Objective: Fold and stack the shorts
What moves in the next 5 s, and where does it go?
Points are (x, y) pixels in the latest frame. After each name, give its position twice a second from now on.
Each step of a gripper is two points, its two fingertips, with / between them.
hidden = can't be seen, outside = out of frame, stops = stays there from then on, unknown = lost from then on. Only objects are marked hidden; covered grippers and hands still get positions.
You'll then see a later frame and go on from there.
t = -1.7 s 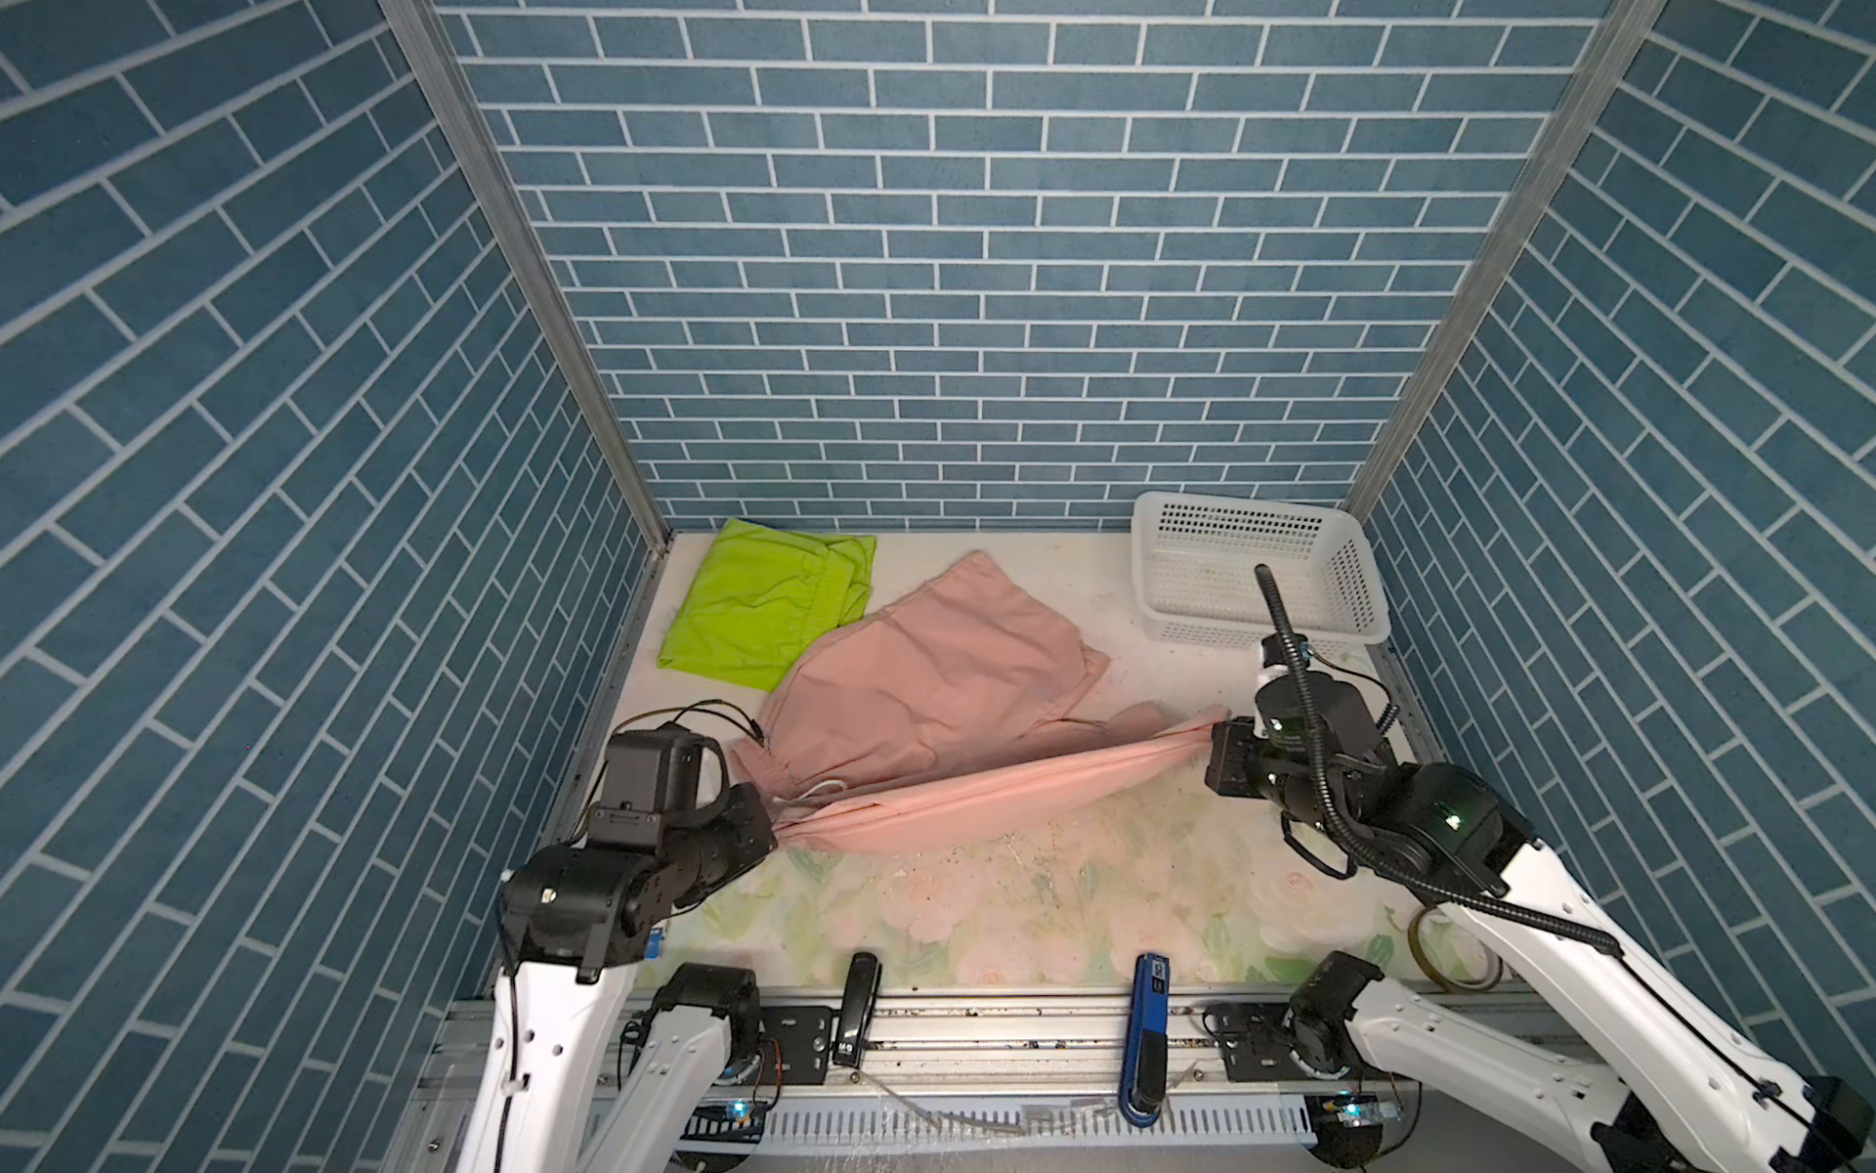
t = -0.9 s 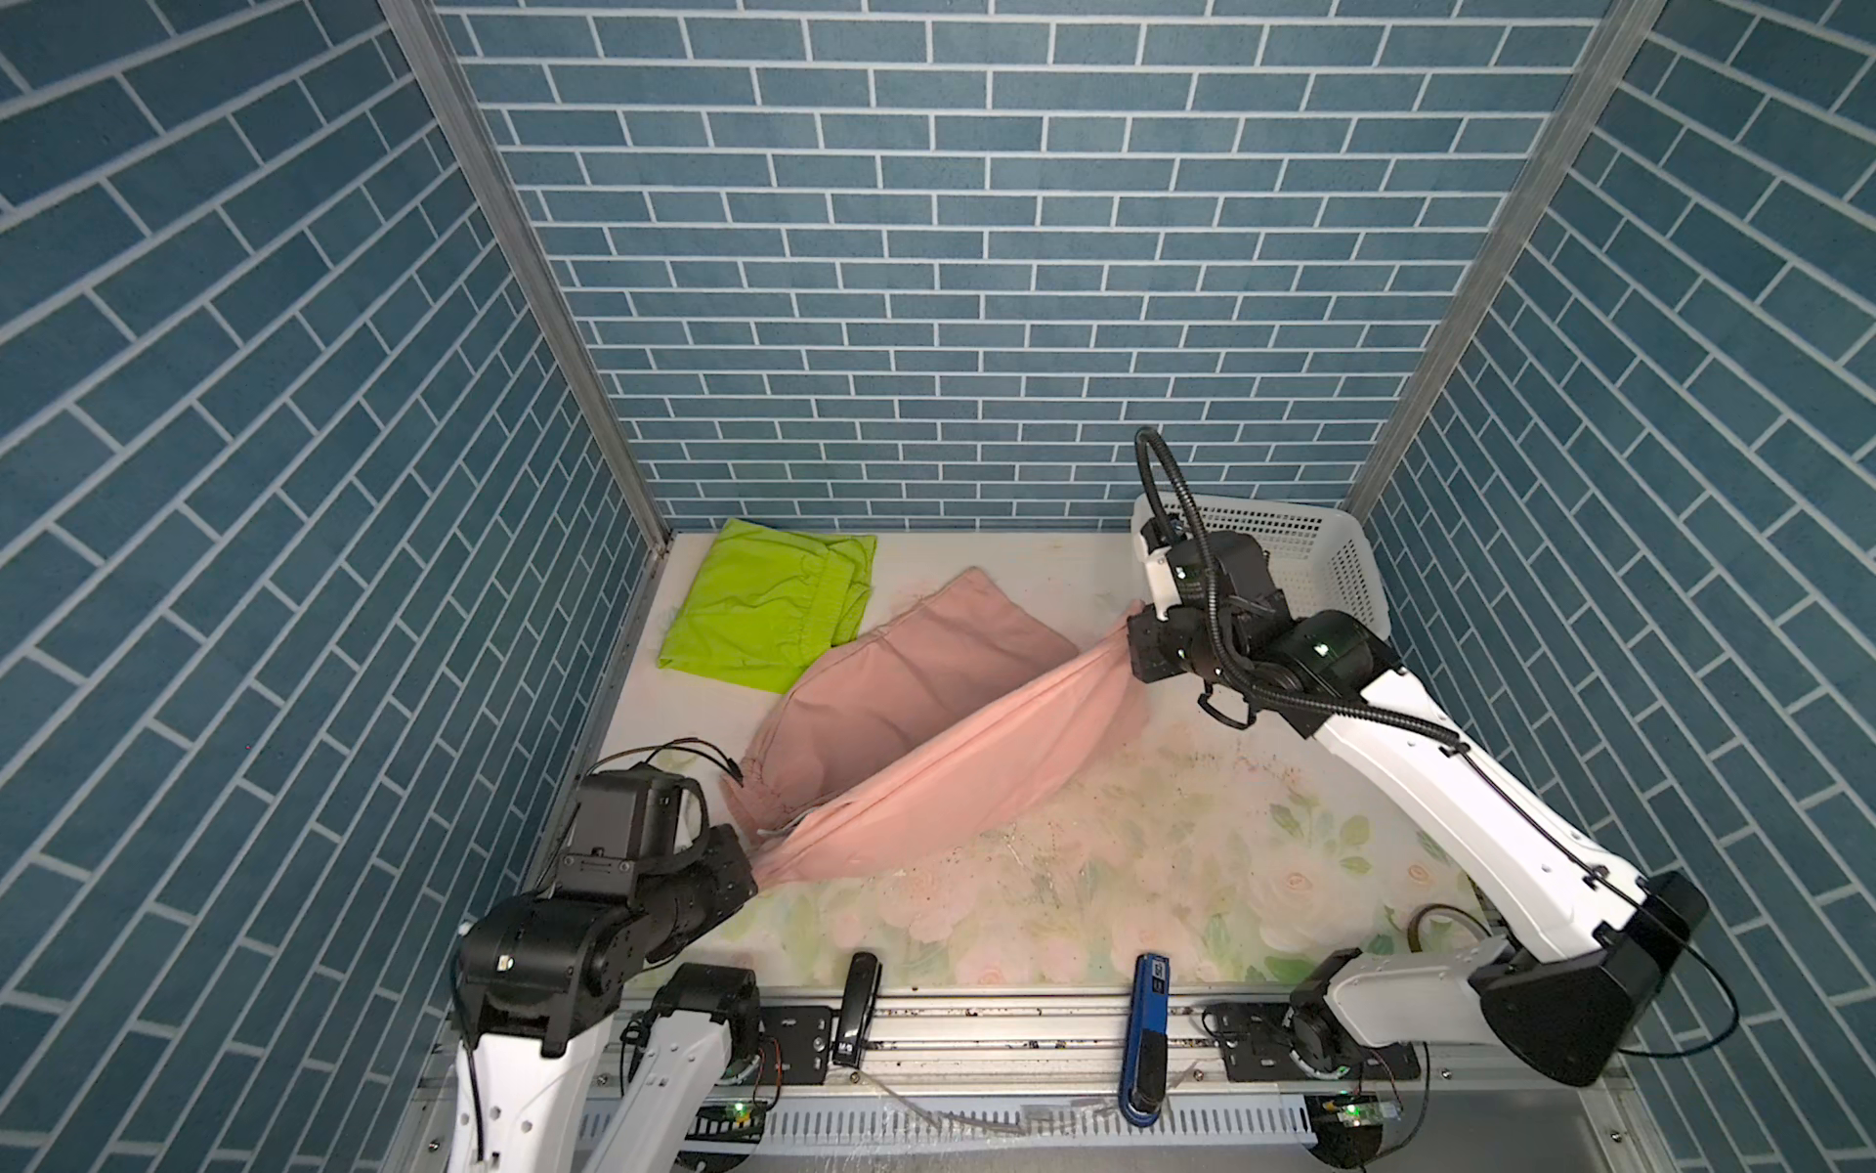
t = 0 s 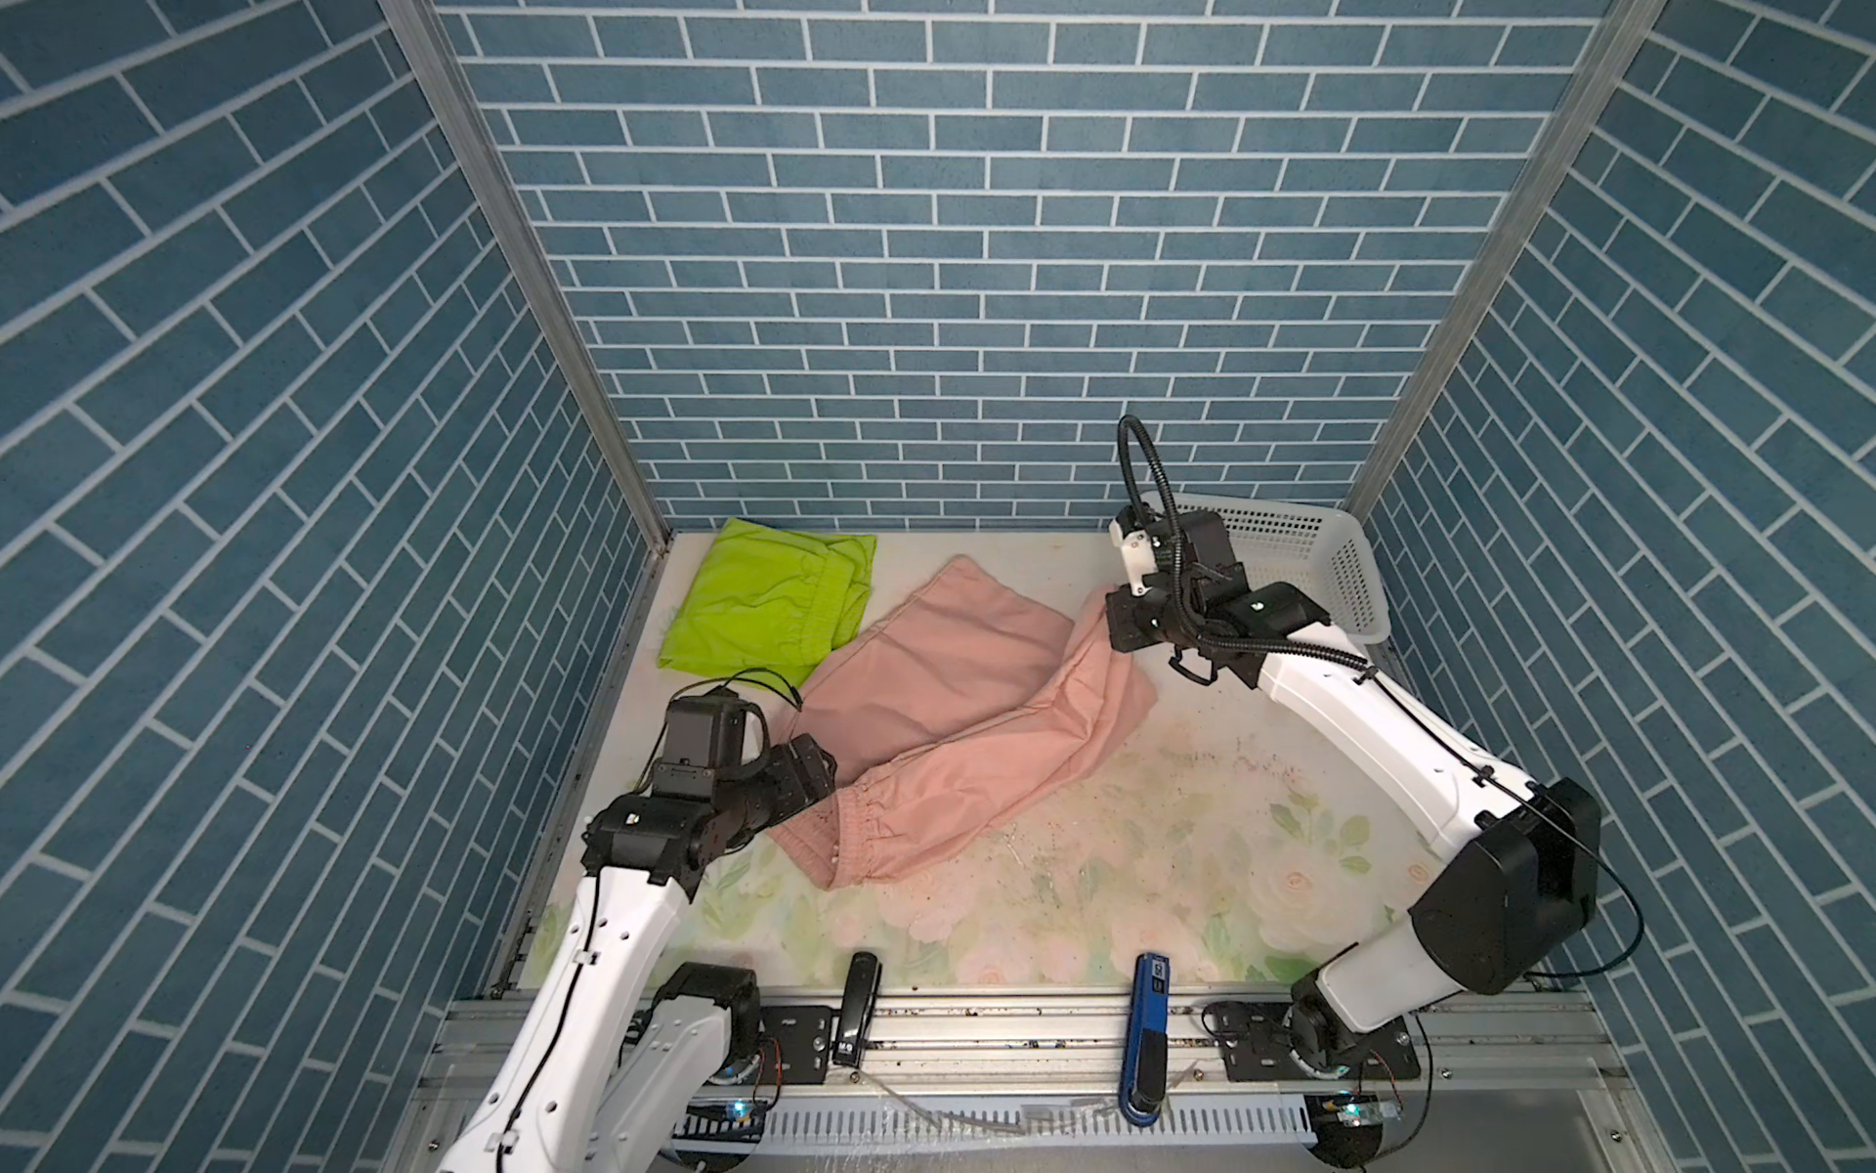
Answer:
pink shorts: (953, 718) (956, 717) (959, 715) (961, 713) (967, 737) (941, 753) (927, 753) (918, 764) stops
robot's left gripper: (781, 794)/(838, 761) (818, 785)/(880, 770) (851, 786)/(863, 783) (820, 751)/(822, 751) (781, 781)/(784, 780) (764, 829)/(767, 827) (737, 843)/(739, 840) (739, 874)/(741, 870) (676, 879)/(740, 813) (744, 782)/(811, 738) (763, 762)/(831, 727)
robot's right gripper: (1115, 605)/(1115, 605) (1111, 597)/(1111, 597) (1112, 599)/(1112, 599) (1159, 610)/(1160, 610) (1201, 612)/(1201, 612) (1069, 563)/(1069, 563) (991, 541)/(991, 540) (950, 580)/(951, 580) (1008, 575)/(1046, 559) (1052, 678)/(1090, 664) (1062, 694)/(1069, 692)

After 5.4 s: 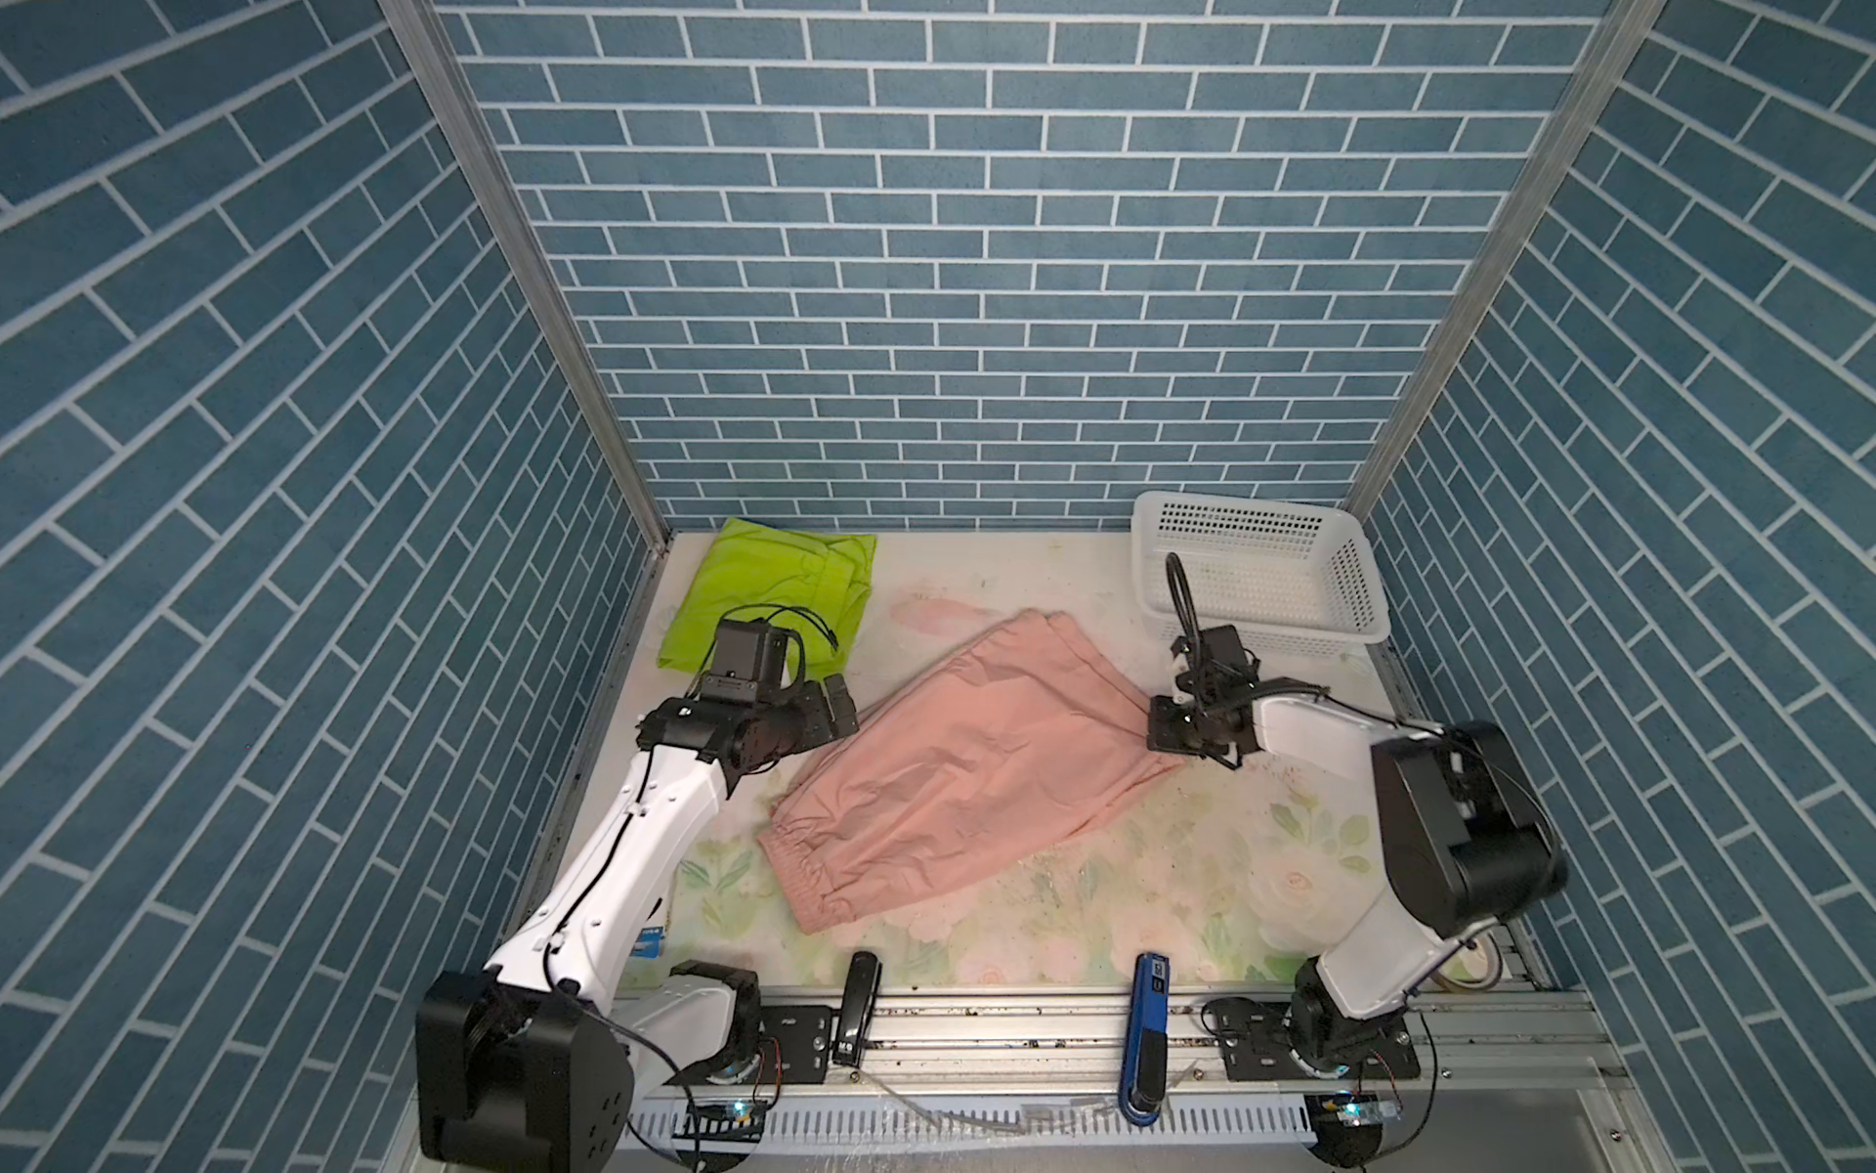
pink shorts: (979, 768) (994, 774) (1003, 777) stops
robot's left gripper: (786, 731)/(855, 705) (774, 722)/(846, 700) (764, 804)/(830, 769) (776, 801)/(840, 767) (788, 799)/(850, 767) (789, 782)/(852, 751) (795, 815)/(853, 783) (799, 813)/(852, 783) (792, 817)/(835, 793) (781, 748)/(847, 717) (827, 842)/(890, 814)
robot's right gripper: (1152, 735)/(1153, 735) (1185, 717)/(1224, 728) (1172, 740)/(1211, 748) (1187, 761)/(1187, 761) (1227, 789)/(1228, 789) (1176, 711)/(1217, 717) (1110, 656)/(1135, 657) (1106, 650)/(1107, 650) (1110, 603)/(1111, 603) (1109, 611)/(1138, 608) (1160, 797)/(1195, 803)

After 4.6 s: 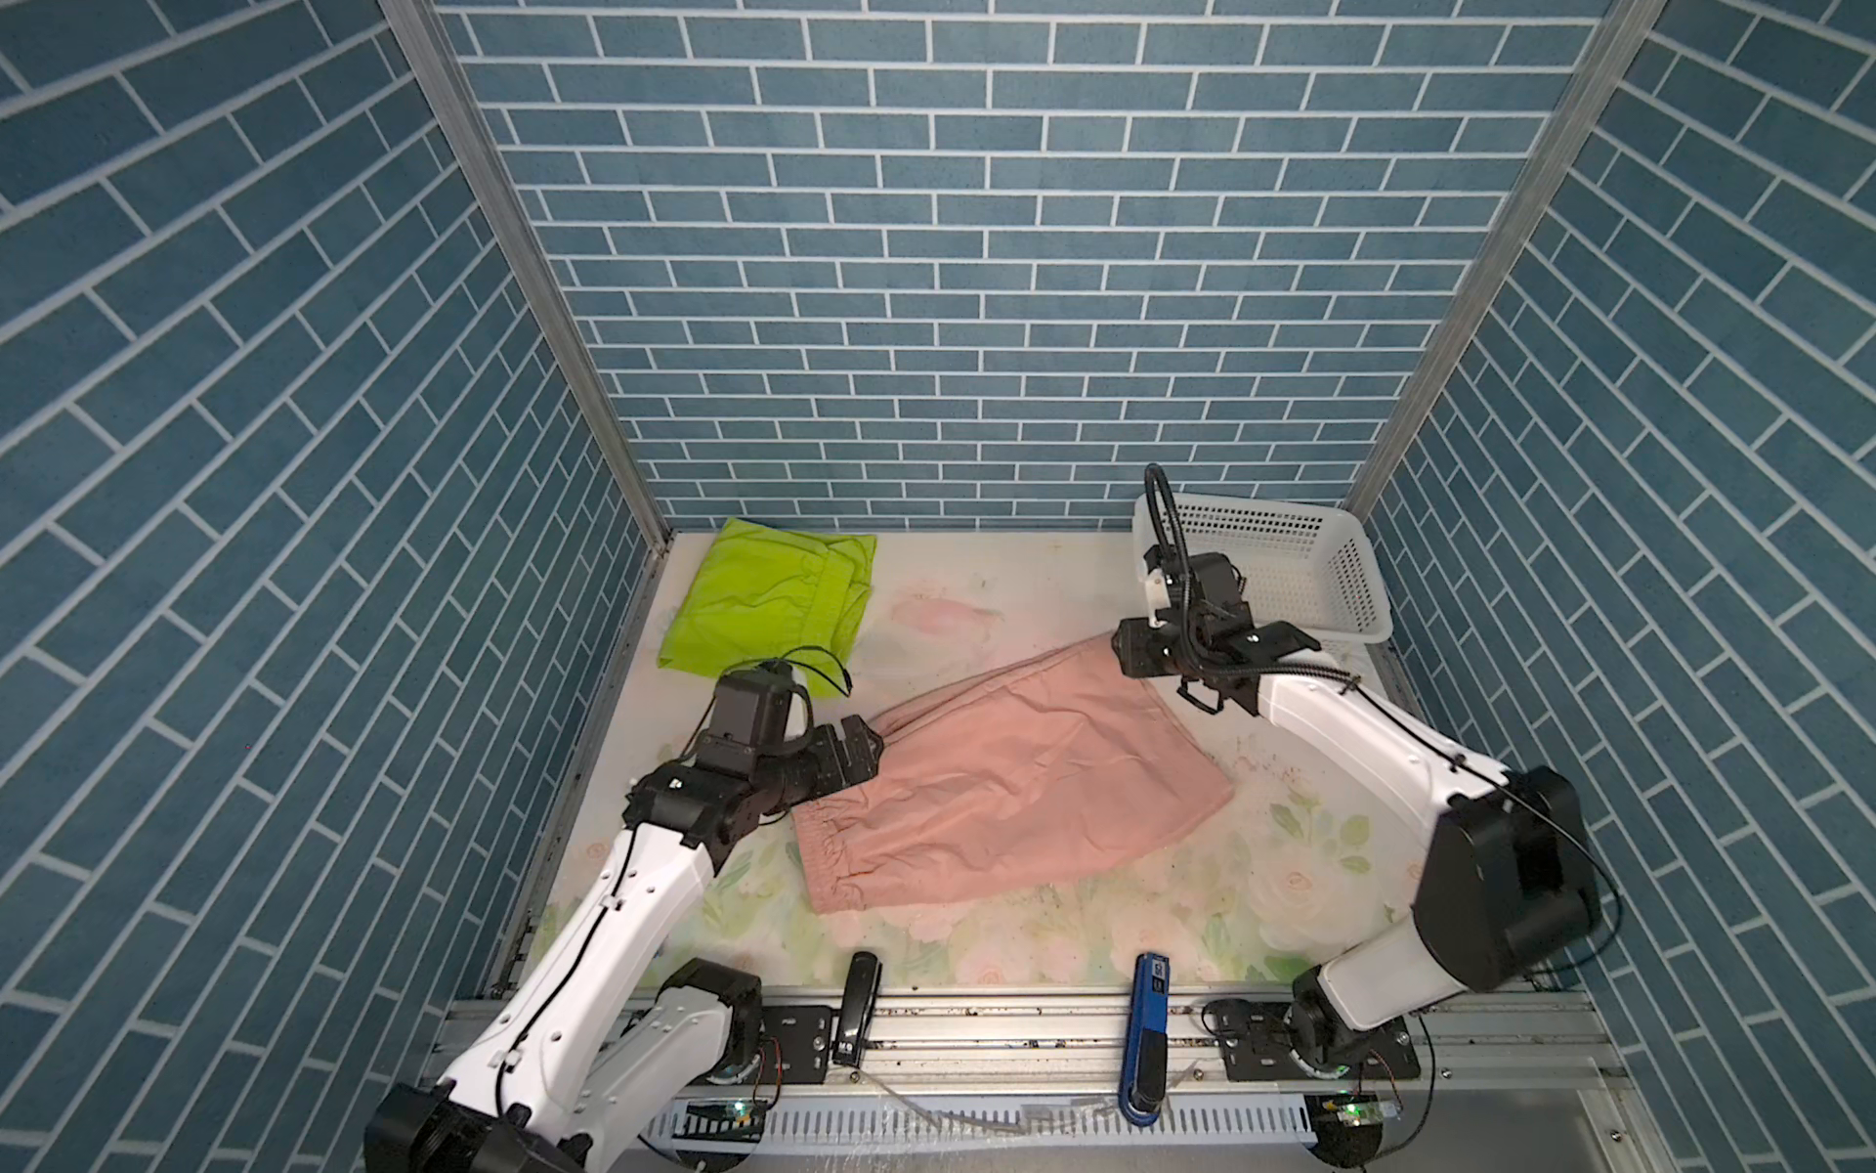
pink shorts: (1017, 780) (1017, 780) (1013, 772) (1006, 763) (1008, 756) (1008, 751) (1010, 746) stops
robot's left gripper: (817, 768)/(882, 742) (822, 837)/(886, 811) (829, 779)/(895, 764) (657, 718)/(734, 678) (628, 761)/(698, 710) (632, 760)/(700, 708) (668, 775)/(727, 723) (753, 800)/(792, 746) (784, 779)/(810, 724) (817, 777)/(845, 726) (844, 758)/(853, 746)
robot's right gripper: (1114, 642)/(1145, 640) (1165, 801)/(1201, 810) (1129, 757)/(1167, 756) (917, 826)/(940, 782) (847, 885)/(854, 826) (841, 863)/(845, 812) (868, 818)/(868, 816) (862, 780)/(864, 778) (860, 780)/(861, 778) stops

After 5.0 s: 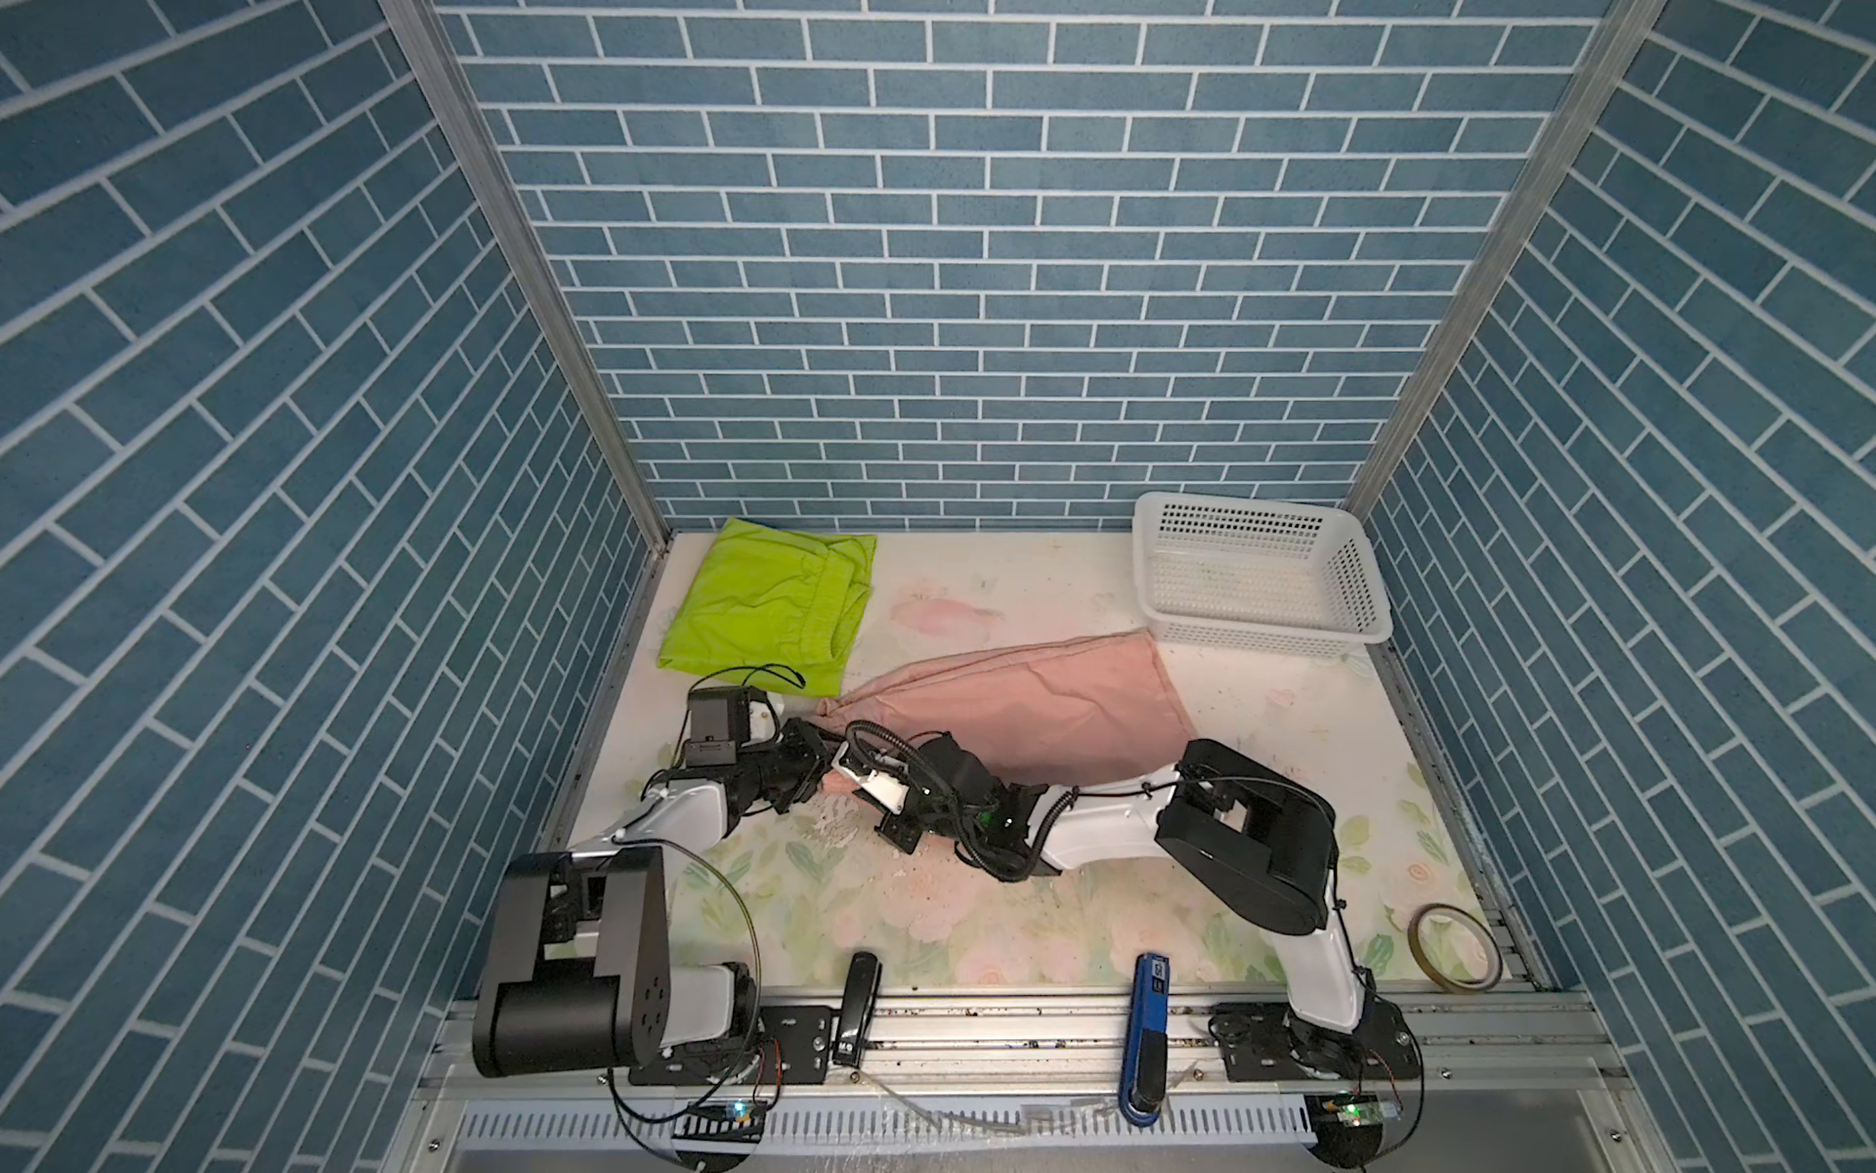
pink shorts: (1014, 733) (960, 742) (903, 751) (922, 761) (942, 768) (955, 768) (958, 768) (963, 773) stops
robot's left gripper: (843, 759)/(854, 744) (835, 736)/(838, 733) (752, 718)/(756, 715) (777, 714)/(781, 711) (832, 706)/(836, 704) (871, 706)/(876, 705) (922, 712)/(926, 711) (963, 717)/(968, 716) (999, 729)/(1048, 730) (911, 700)/(983, 701) (842, 785)/(910, 768)
robot's right gripper: (851, 791)/(852, 789) (882, 778)/(903, 744) (901, 856)/(902, 854) (887, 880)/(890, 872) (1025, 804)/(1026, 803) (1053, 828)/(1053, 828) (1050, 826)/(1051, 826) (1070, 838)/(1077, 833) (1080, 817)/(1103, 803) (1044, 784)/(1081, 765) (1054, 806)/(1089, 810)

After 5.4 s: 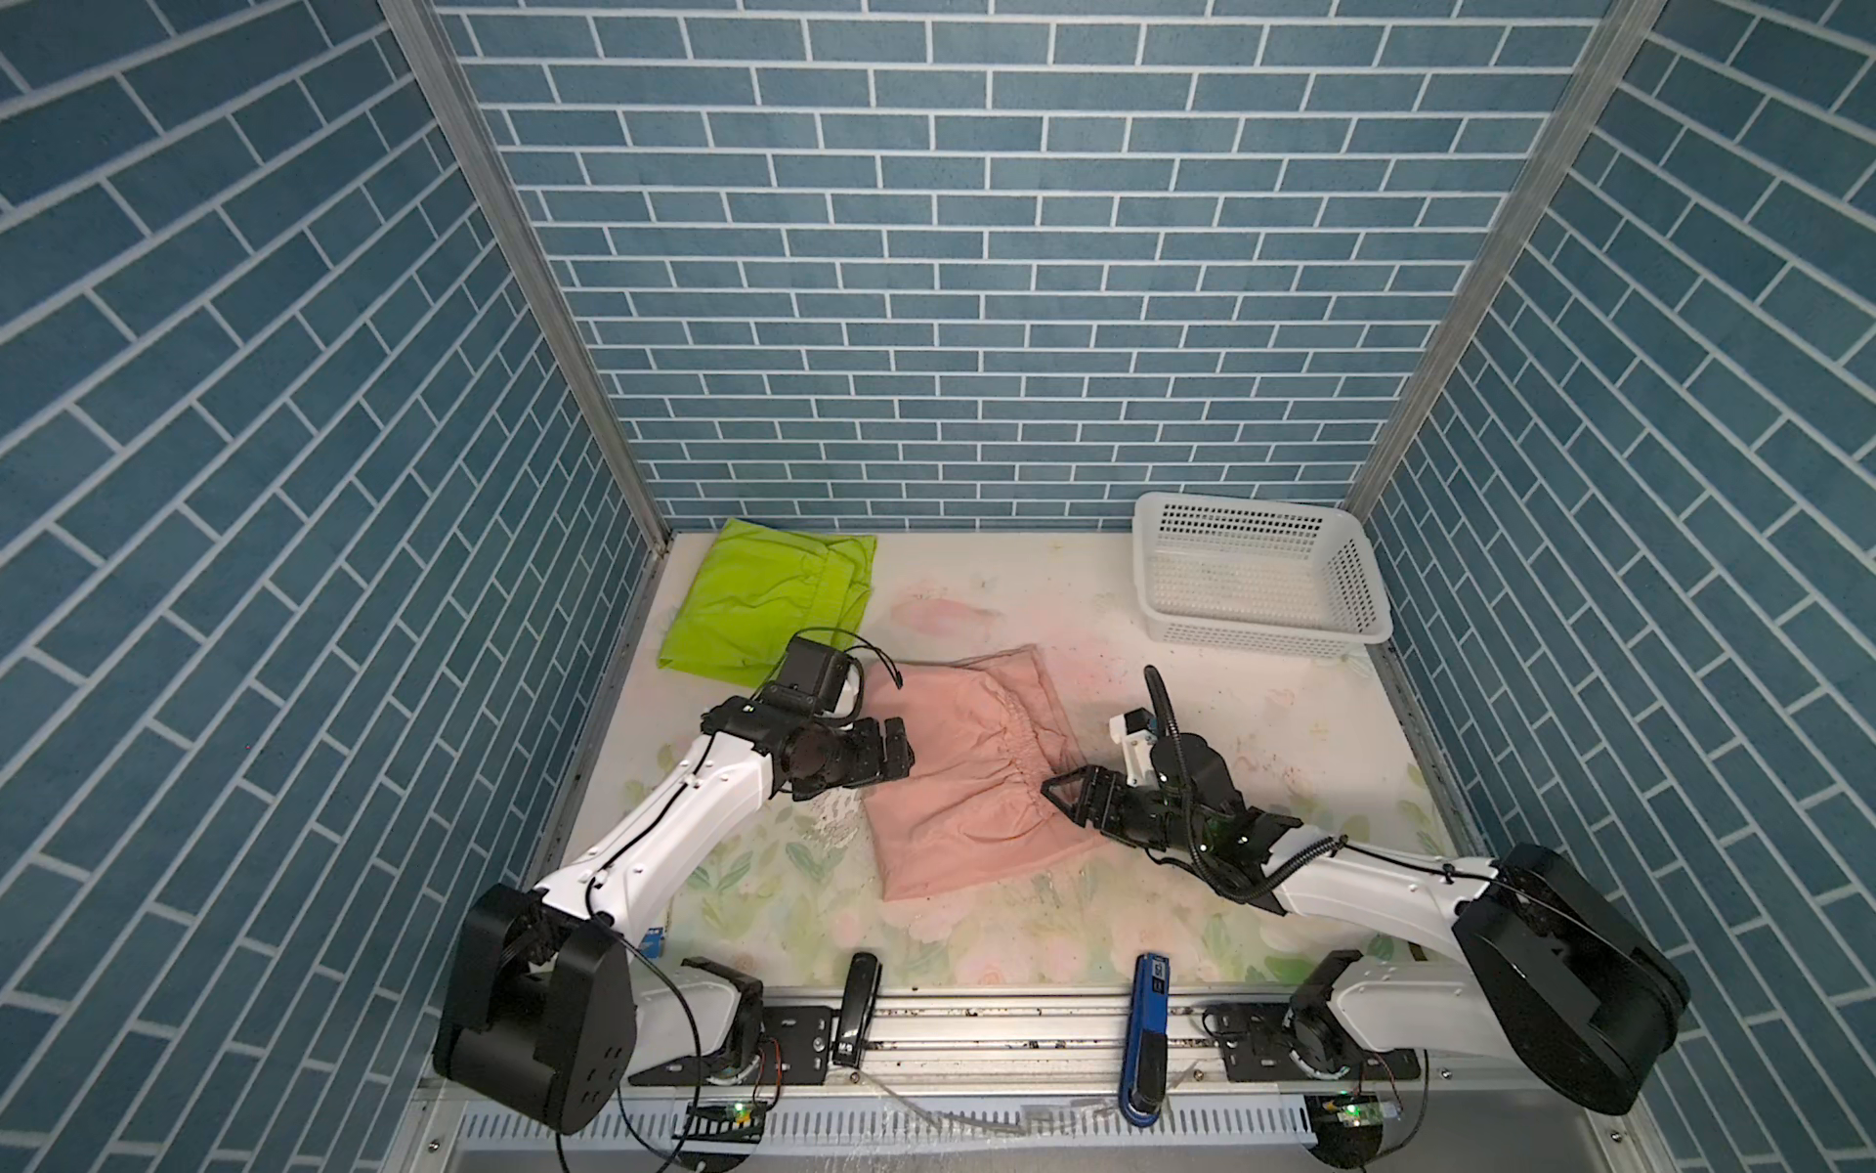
pink shorts: (973, 774) (973, 774) (974, 774) (981, 772) (998, 777) (1007, 780) (1011, 783) (1016, 783) stops
robot's left gripper: (847, 773)/(914, 757) (850, 777)/(916, 760) (852, 778)/(917, 761) (861, 779)/(924, 762) (888, 757)/(947, 742) (902, 735)/(965, 731) (1012, 730)/(1040, 736) (1040, 730)/(1055, 733) (1008, 669)/(1025, 670) (1018, 682)/(1038, 685) (940, 740)/(959, 740)
robot's right gripper: (1044, 787)/(1075, 802) (1030, 798)/(1062, 817) (1017, 777)/(1047, 795) (1031, 763)/(1033, 763) (1072, 791)/(1075, 791) (1085, 786)/(1088, 785) (1083, 783)/(1086, 782) (1089, 796)/(1092, 795) (1090, 800)/(1093, 799) (1090, 801)/(1121, 795) (1057, 722)/(1057, 722)

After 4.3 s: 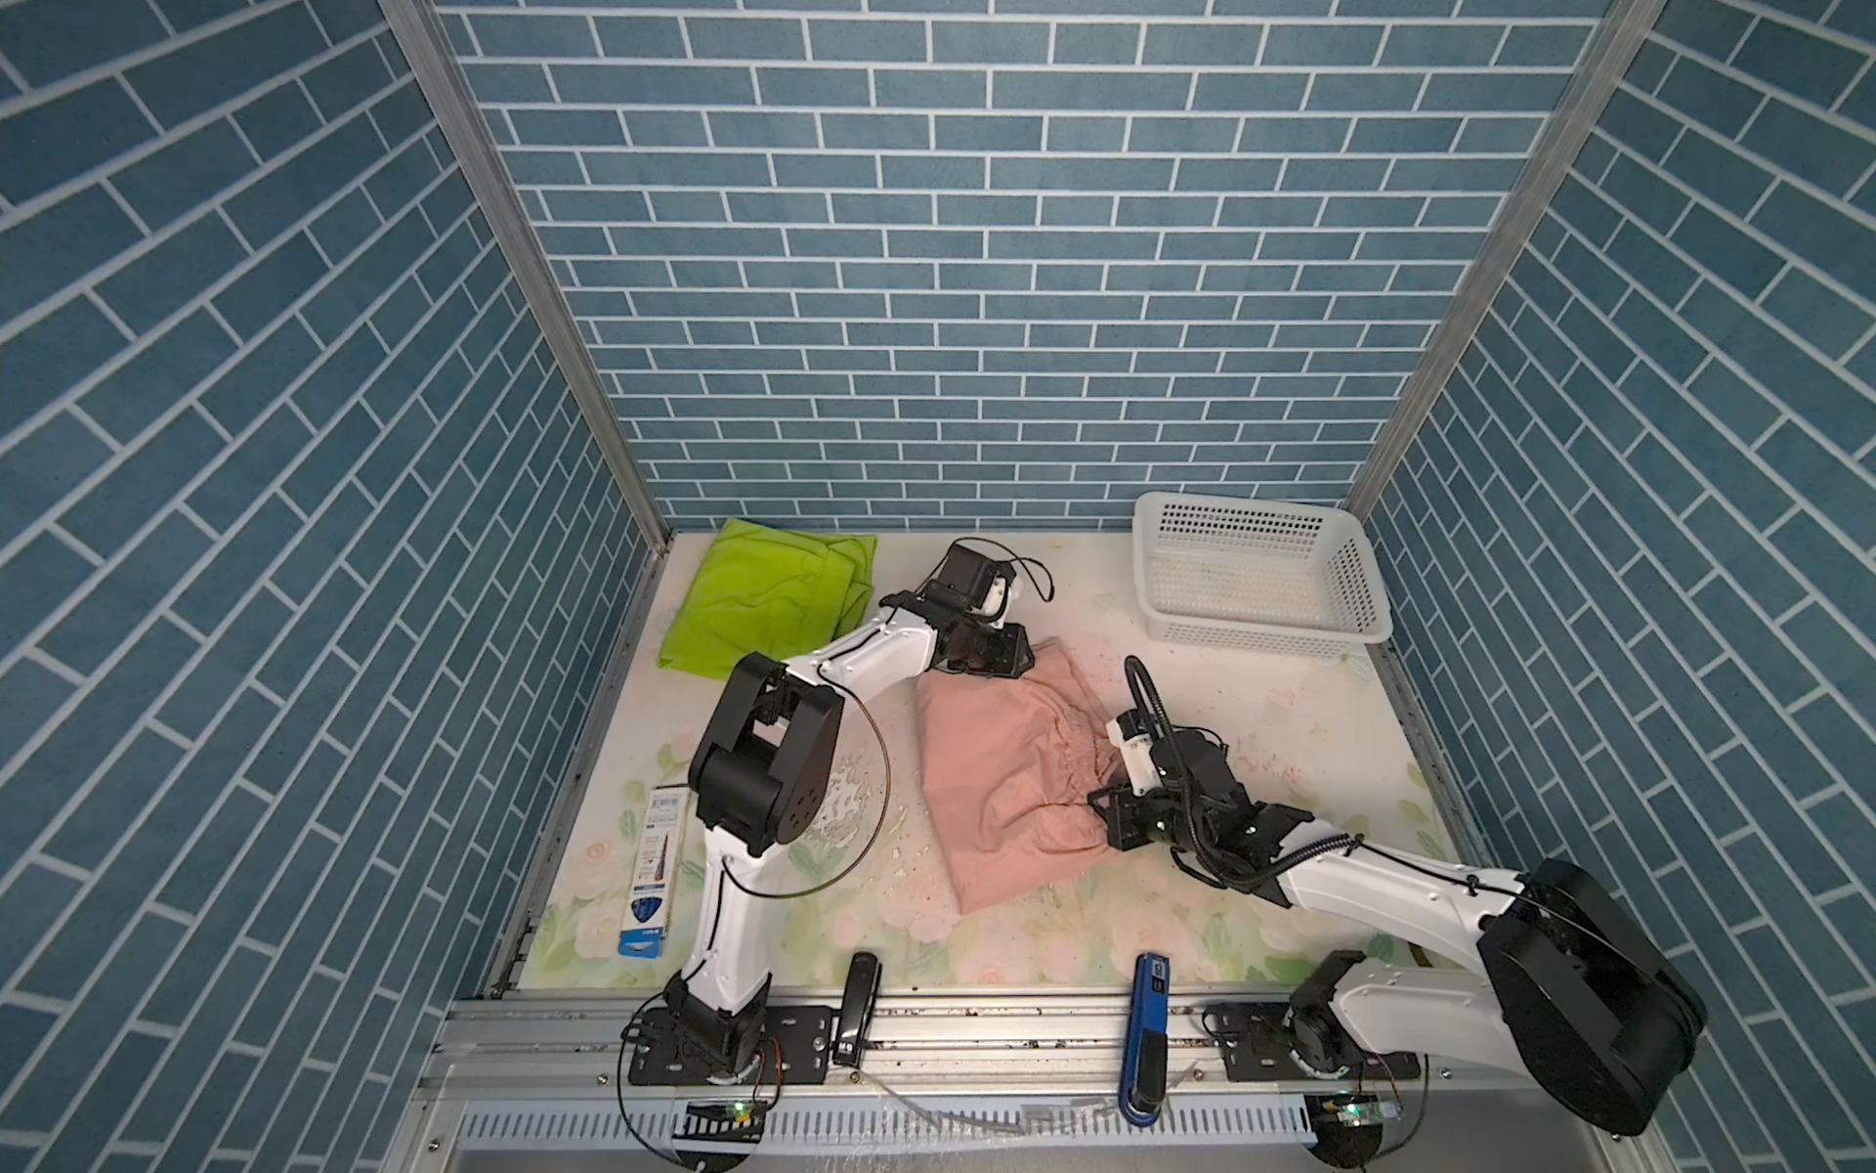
lime green folded shorts: (771, 607) (771, 607) (771, 607) (771, 607) (771, 607) (771, 607) (771, 607) (776, 659) (780, 704) (782, 720) (783, 730)
robot's left gripper: (1016, 656)/(1035, 658) (958, 685)/(981, 686) (943, 773)/(960, 772) (949, 791)/(961, 790) (921, 775)/(972, 774) (780, 635)/(852, 627) (769, 622)/(831, 612) (782, 655)/(837, 632) (794, 752)/(853, 725) (795, 773)/(860, 748) (889, 775)/(955, 769)
robot's right gripper: (1090, 800)/(1093, 799) (1094, 742)/(1113, 737) (1038, 741)/(1038, 741) (1070, 715)/(1071, 715) (1063, 716)/(1088, 700) (1035, 843)/(1064, 802) (1043, 877)/(1070, 825) (1024, 870)/(1054, 823) (1046, 751)/(1090, 728) (1063, 761)/(1107, 737) (1108, 726)/(1162, 718)

